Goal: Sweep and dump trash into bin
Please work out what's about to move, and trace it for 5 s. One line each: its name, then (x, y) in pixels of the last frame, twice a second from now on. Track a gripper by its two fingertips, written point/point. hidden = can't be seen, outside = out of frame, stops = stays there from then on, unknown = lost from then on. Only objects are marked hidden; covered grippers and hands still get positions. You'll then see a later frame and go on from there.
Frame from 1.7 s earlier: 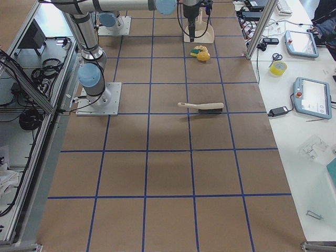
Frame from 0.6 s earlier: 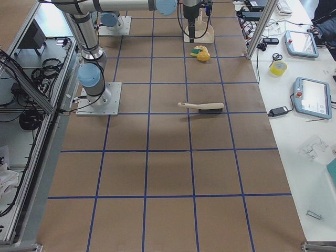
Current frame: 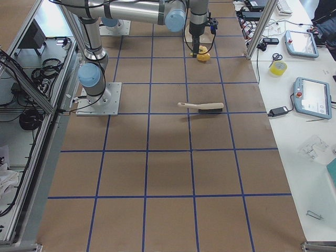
beige hand brush with black bristles: (204, 108) (204, 108) (204, 108) (204, 107) (204, 105) (203, 103) (205, 98) (206, 89) (203, 71) (199, 60) (198, 57)
robot's left gripper: outside/(187, 3) (201, 1)/(191, 4) (206, 7)/(195, 8) (206, 14)/(195, 14) (205, 17)/(194, 16) (204, 17)/(194, 16) (201, 18)/(195, 17) stops
robot's right gripper: (194, 47)/(194, 57) (196, 78)/(198, 90) (189, 98)/(194, 109) (186, 100)/(190, 111) (185, 103)/(187, 109) (185, 104)/(186, 108) (187, 101)/(187, 104) (188, 86)/(188, 90) (186, 66)/(186, 69) (182, 57)/(182, 59) (180, 56)/(180, 58)

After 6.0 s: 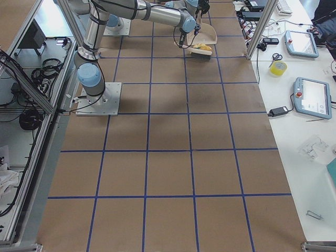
beige hand brush with black bristles: (196, 50) (197, 43) (198, 36) (198, 32) (197, 33) (198, 35) (201, 44) (205, 57) (209, 70) (212, 81) (214, 92)
beige dustpan: (202, 33) (202, 33) (202, 33) (202, 33) (202, 33) (202, 33) (200, 28) (198, 20) (197, 12) hidden hidden
green and yellow sponge: (195, 48) hidden hidden hidden hidden (194, 40) hidden hidden hidden hidden hidden
yellow-orange lump: (206, 50) (207, 44) (209, 39) (210, 36) (210, 36) (210, 37) (209, 31) (207, 22) (204, 14) hidden hidden
golden bread piece: (201, 47) (201, 41) (202, 36) (203, 33) (203, 33) (202, 33) (201, 27) (198, 19) (196, 11) hidden hidden
robot's left gripper: (200, 19)/(196, 19) (200, 19)/(196, 19) (200, 19)/(197, 19) (200, 19)/(197, 19) (200, 19)/(197, 19) (200, 19)/(196, 19) (200, 19)/(197, 19) (201, 16)/(197, 16) (198, 5)/(194, 5) outside outside
robot's right gripper: (181, 46)/(180, 48) (182, 38)/(181, 41) (181, 30)/(180, 32) (182, 23)/(181, 25) (181, 26)/(180, 28) (181, 29)/(180, 32) (186, 30)/(185, 32) (193, 44)/(193, 47) (194, 63)/(194, 67) (193, 77)/(193, 80) (196, 90)/(196, 93)

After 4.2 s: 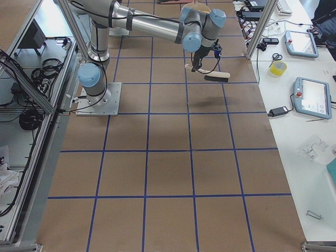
beige hand brush with black bristles: (211, 75) (213, 86) (213, 94) (212, 100) (211, 106) (209, 105) (208, 105) (207, 105) (206, 105) stops
robot's right gripper: (193, 69)/(193, 72) (194, 82)/(194, 85) (197, 95)/(197, 99) (193, 103)/(194, 107) (193, 102)/(193, 106) (191, 102)/(191, 105) (190, 102)/(191, 106) (190, 103)/(190, 106) (190, 102)/(190, 107) (190, 101)/(190, 107) (193, 96)/(194, 103)

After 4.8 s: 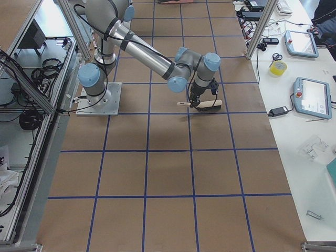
beige dustpan: hidden hidden hidden hidden hidden hidden hidden hidden (196, 7) (198, 18) (199, 25)
robot's left gripper: outside outside outside outside outside outside outside outside outside (201, 7)/(197, 7) (201, 13)/(197, 13)
robot's right gripper: (191, 101)/(191, 107) (193, 83)/(195, 94) (196, 54)/(197, 66) (192, 33)/(193, 43) (185, 29)/(186, 40) (182, 28)/(182, 39) stops

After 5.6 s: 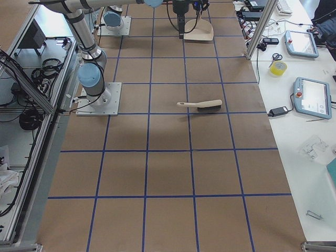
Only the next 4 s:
robot's left gripper: (201, 16)/(197, 16) (201, 17)/(197, 16) (204, 13)/(196, 13) (206, 4)/(195, 6) outside outside outside outside outside

